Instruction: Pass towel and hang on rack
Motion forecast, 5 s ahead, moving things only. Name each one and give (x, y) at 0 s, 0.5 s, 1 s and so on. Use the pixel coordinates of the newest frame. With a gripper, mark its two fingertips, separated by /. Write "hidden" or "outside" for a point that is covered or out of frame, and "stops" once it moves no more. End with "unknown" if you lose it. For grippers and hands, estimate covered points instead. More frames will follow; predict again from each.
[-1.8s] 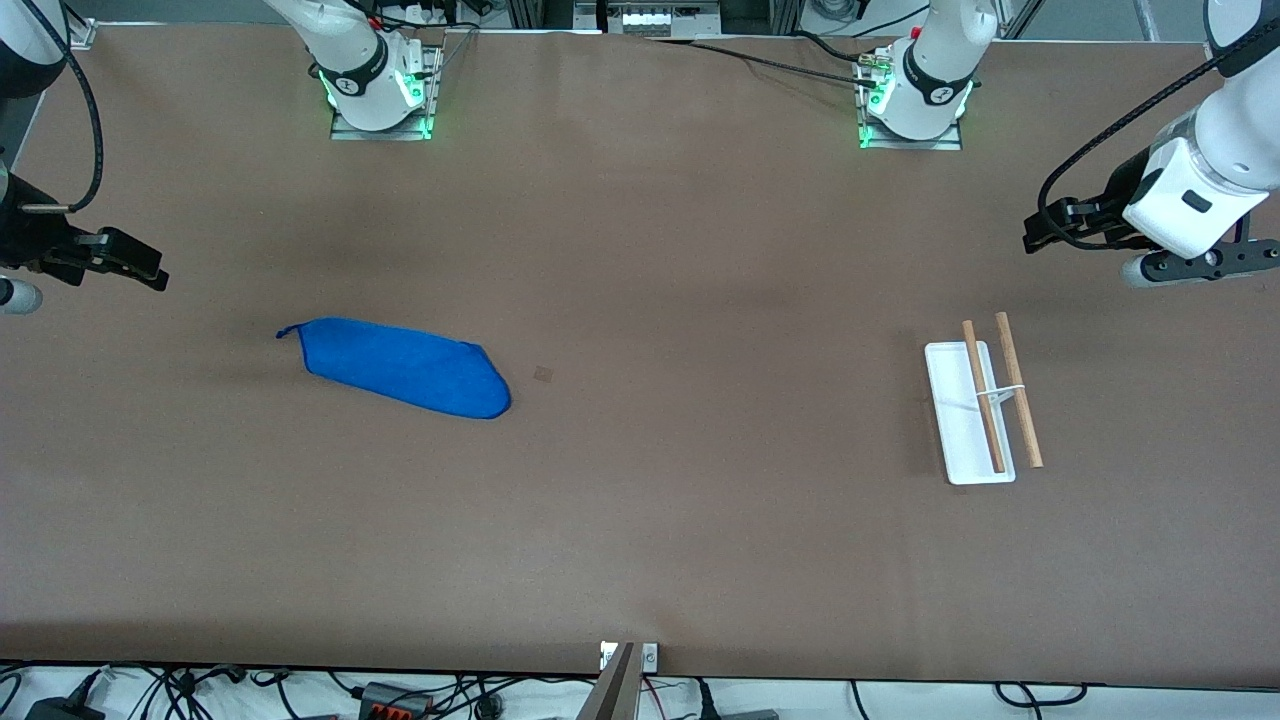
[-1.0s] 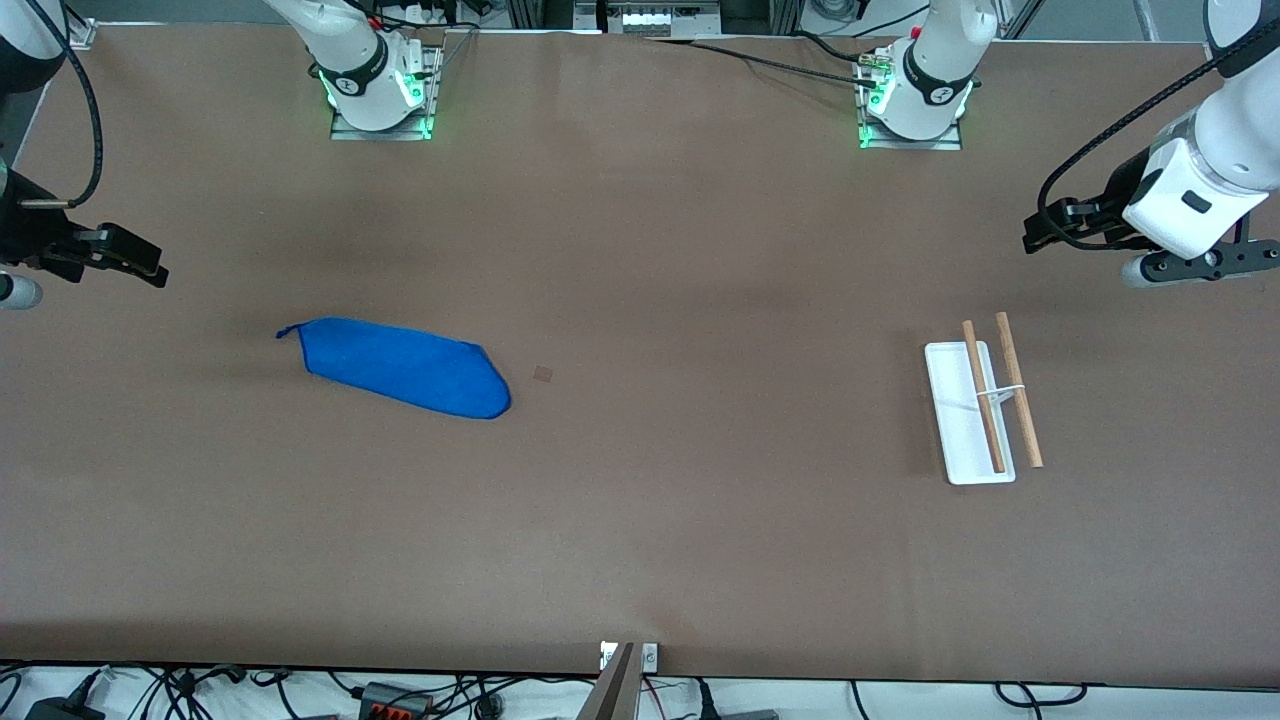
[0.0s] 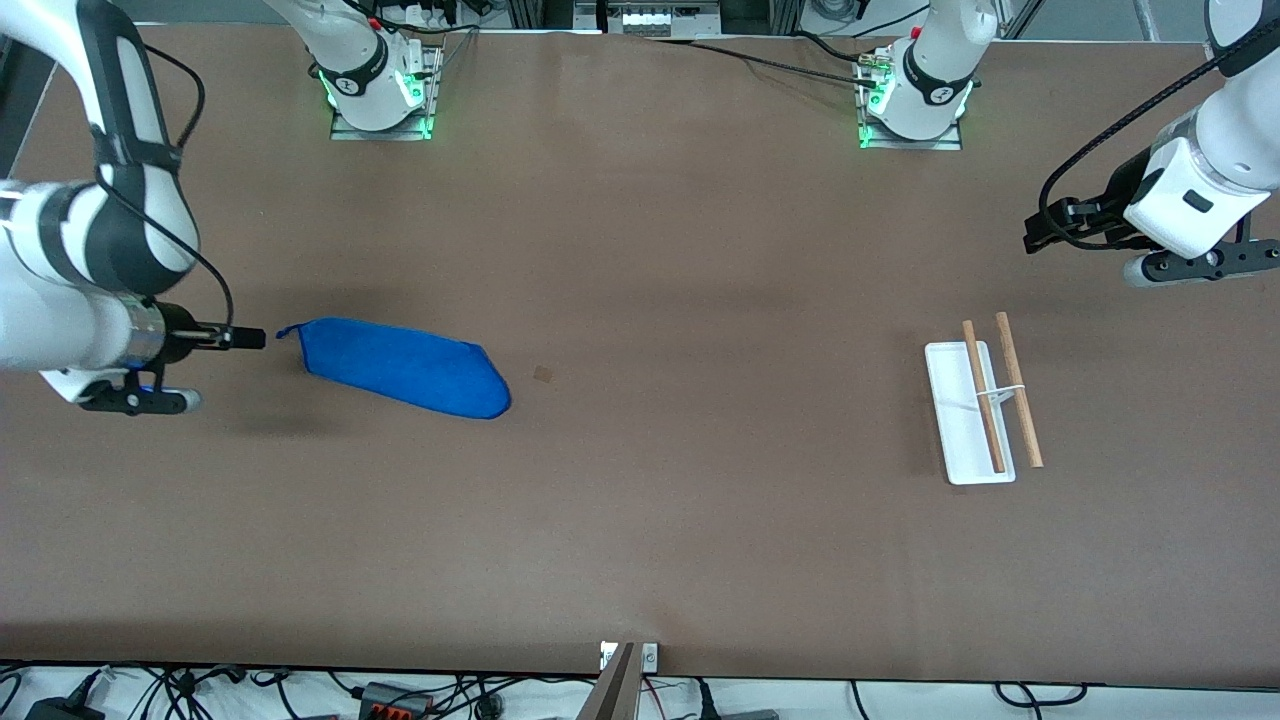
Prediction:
blue towel: (404, 366) (404, 366) (404, 366) (404, 366) (404, 366) (404, 366) (404, 366) (404, 370) (409, 384) (476, 381) (576, 359)
robot's right gripper: (197, 336)/(257, 339) (257, 367)/(308, 355) (281, 376)/(325, 355) (300, 375)/(337, 359) (297, 371)/(327, 359) (302, 365)/(328, 354) (312, 361)/(326, 356) (317, 363)/(318, 362) (315, 352)/(316, 351) (448, 311)/(449, 310) (575, 289)/(577, 288)

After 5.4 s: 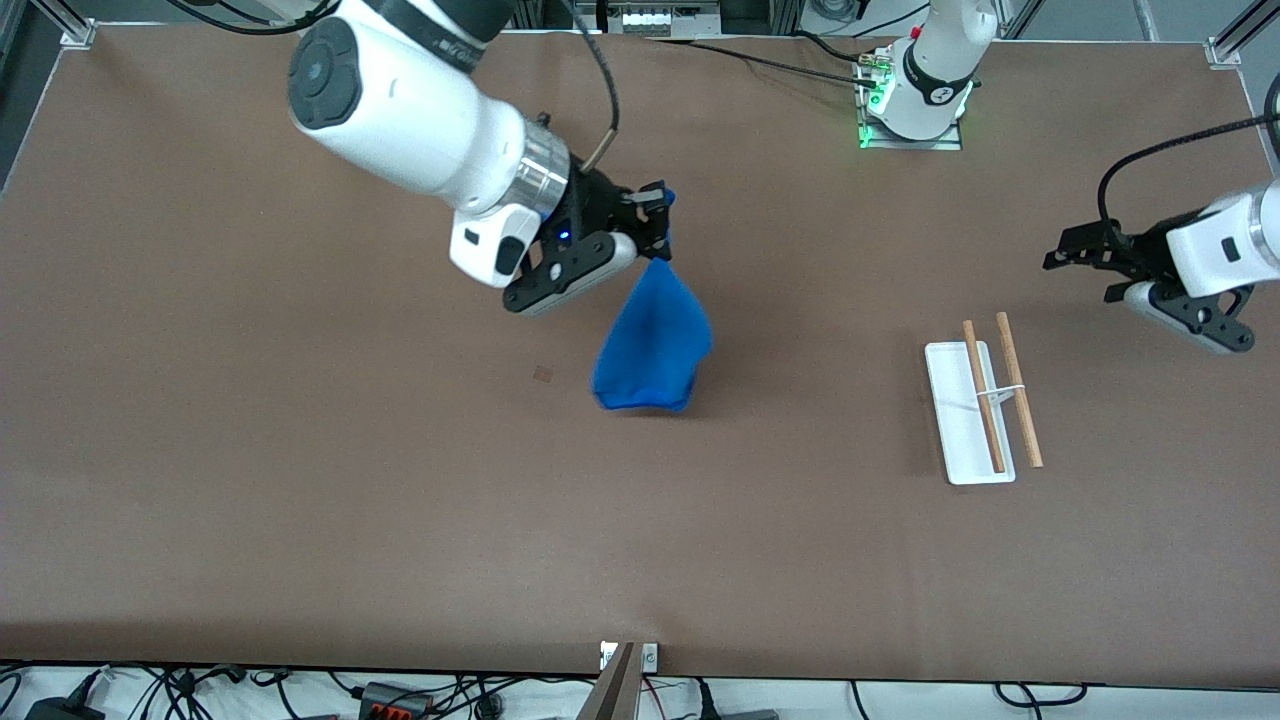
blue towel: (652, 342) (691, 303) (682, 318) (672, 317) (708, 325) (686, 321) (701, 327) (687, 328) (687, 331) (691, 330) (707, 357)
robot's left gripper: (1046, 265)/(1101, 296) (1015, 284)/(1063, 327) (951, 325)/(974, 379) (847, 322)/(853, 377) (771, 325)/(765, 383) (740, 329)/(734, 387) (707, 332)/(705, 391) (691, 338)/(691, 394) (689, 346)/(688, 401) (683, 378)/(683, 386) (712, 386)/(713, 389)
robot's right gripper: (665, 256)/(666, 255) (687, 239)/(688, 239) (689, 237)/(691, 236) (691, 243)/(693, 243) (710, 253)/(712, 252) (710, 253)/(711, 252) (710, 254)/(711, 253) (709, 254)/(710, 254) (708, 256)/(709, 256) (707, 258)/(708, 257) (683, 277)/(705, 267)

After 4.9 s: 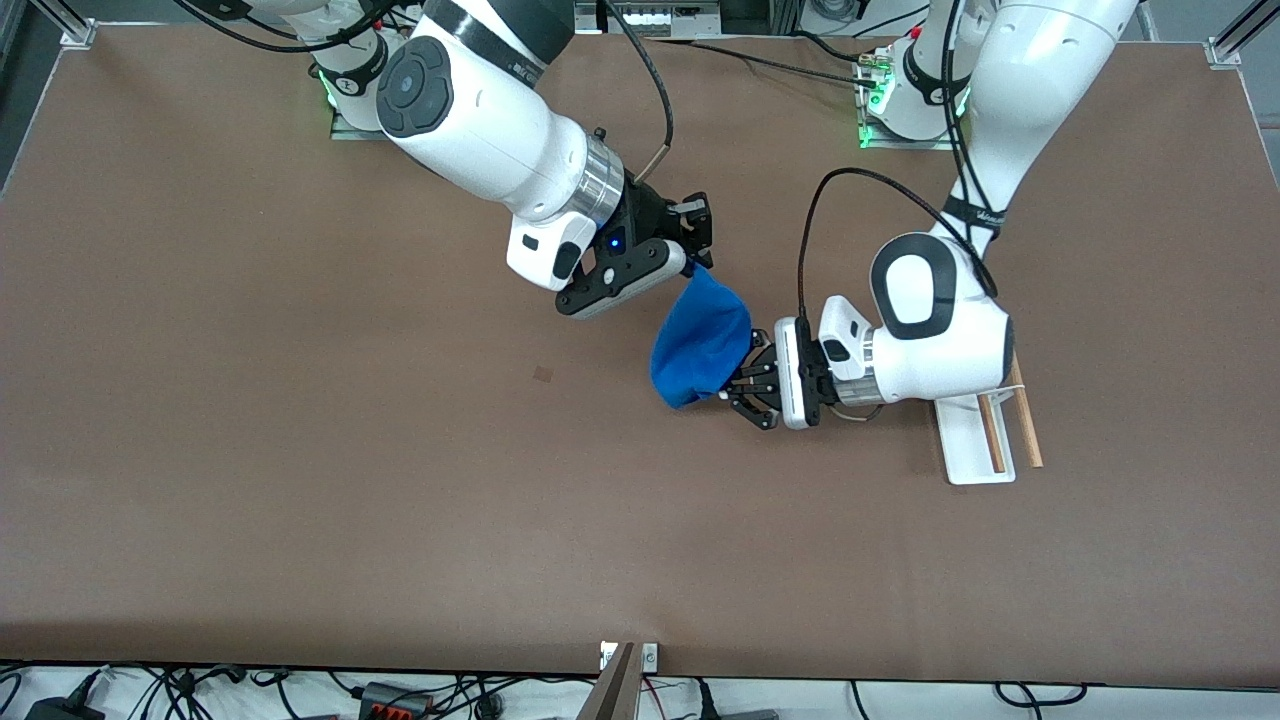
blue towel: (700, 342) (777, 402) (877, 364) (953, 340) (983, 344) (1001, 346) (965, 355) (968, 371) (983, 379) (992, 385) (999, 388)
robot's left gripper: (705, 385)/(706, 388) (798, 373)/(799, 376) (914, 337)/(915, 340) (1012, 308)/(1013, 311) (1075, 300)/(1076, 303) (1081, 296)/(1082, 299) (1030, 304)/(1033, 306) (1012, 337)/(1014, 339) (1067, 360)/(1069, 362) (1071, 380)/(1073, 383) (1081, 388)/(1083, 391)
robot's right gripper: (690, 272)/(707, 264) (568, 330)/(635, 307) (395, 381)/(466, 375) (302, 392)/(378, 396) (185, 385)/(258, 391) (75, 344)/(155, 353) (48, 313)/(130, 320) (81, 292)/(158, 298) (84, 279)/(161, 285) (71, 266)/(150, 272) (71, 267)/(150, 273)

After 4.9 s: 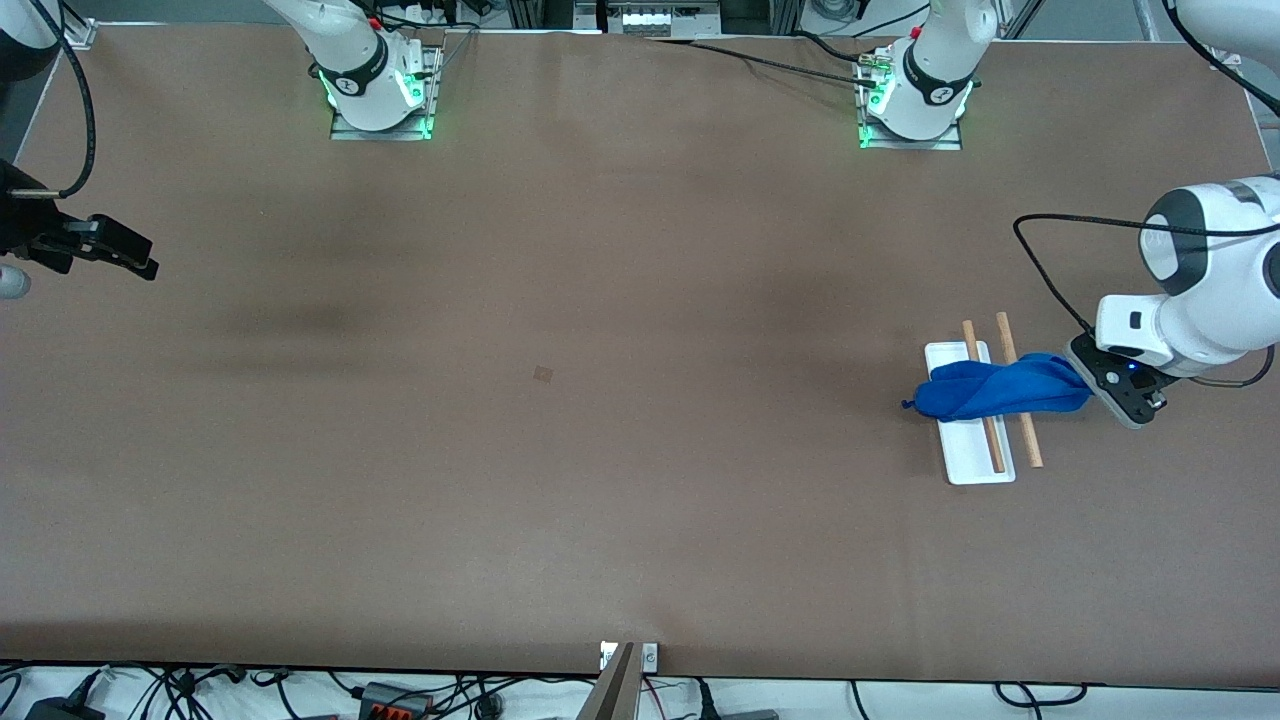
robot's left gripper: (1083, 388)/(1085, 390) (1076, 393)/(1079, 397) (1063, 386)/(1084, 410) (1065, 371)/(1107, 419) (1084, 353)/(1132, 403) (1108, 287)/(1175, 327) (1063, 249)/(1137, 264) (1049, 235)/(1126, 246) (1051, 237)/(1126, 239) (1049, 237)/(1124, 236) (1056, 254)/(1132, 252)

